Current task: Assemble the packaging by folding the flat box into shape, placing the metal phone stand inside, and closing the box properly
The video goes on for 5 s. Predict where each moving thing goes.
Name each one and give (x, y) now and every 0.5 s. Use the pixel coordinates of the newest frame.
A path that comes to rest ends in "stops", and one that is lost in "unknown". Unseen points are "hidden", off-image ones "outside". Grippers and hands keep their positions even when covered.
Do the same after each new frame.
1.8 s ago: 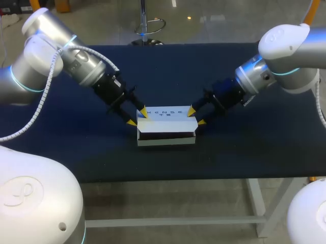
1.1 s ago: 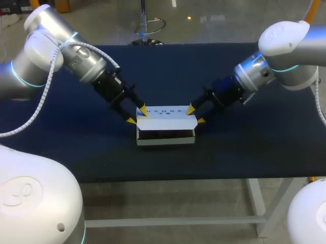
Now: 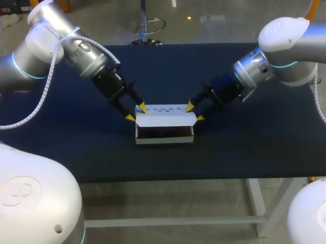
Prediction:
robot's left gripper: (138, 114) (137, 112) (136, 113) (136, 112) (136, 110) (136, 109) (136, 107) (137, 106) stops
robot's right gripper: (193, 115) (192, 113) (192, 113) (192, 112) (192, 111) (192, 111) (192, 109) (190, 108) (189, 106) stops

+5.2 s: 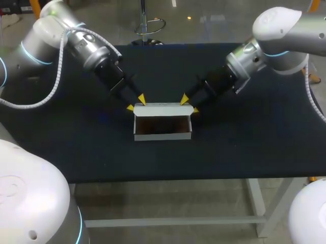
robot's left gripper: (138, 106) (138, 111) (139, 112) (139, 114) (134, 111) (129, 106) (139, 98) (145, 104) (148, 107) (150, 112) (150, 113)

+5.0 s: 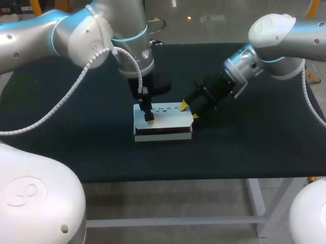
robot's left gripper: (150, 113) (150, 115) (150, 115) (152, 116) (153, 118) (151, 120) (151, 123) stops
robot's right gripper: (187, 114) (187, 114) (188, 114) (187, 114) (188, 114) (188, 114) (192, 114) (195, 113) (191, 119) (188, 119) (188, 124)

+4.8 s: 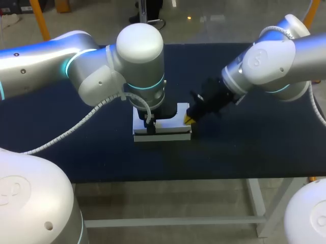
robot's left gripper: (152, 124) (152, 125) (151, 124) (143, 122) (143, 124) (143, 128) (145, 126) (145, 128) (148, 125) (152, 126) (154, 129)
robot's right gripper: (188, 121) (189, 124) (188, 123) (187, 124) (187, 125) (187, 129) (188, 125) (188, 130) (192, 120) (212, 111) (227, 111)

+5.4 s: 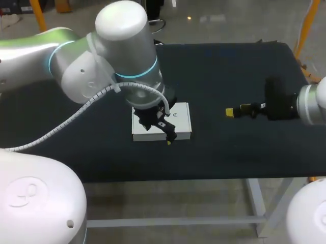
white cardboard box: (161, 121) (161, 121) (161, 121) (161, 121) (160, 118) (159, 108) (156, 96) (153, 83) (150, 70) (148, 67) (147, 63)
robot's left gripper: (159, 133) (166, 146) (168, 146) (166, 140) (164, 133) (162, 123) (158, 108) (155, 94) (152, 81) (149, 72) (151, 73)
robot's right gripper: (238, 110) (258, 109) (256, 105) (254, 100) stops

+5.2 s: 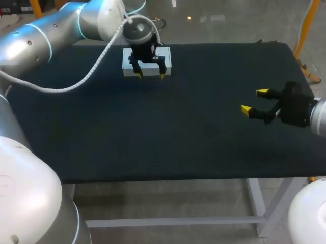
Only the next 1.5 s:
robot's left gripper: (151, 74) (139, 84) (127, 96) (119, 101)

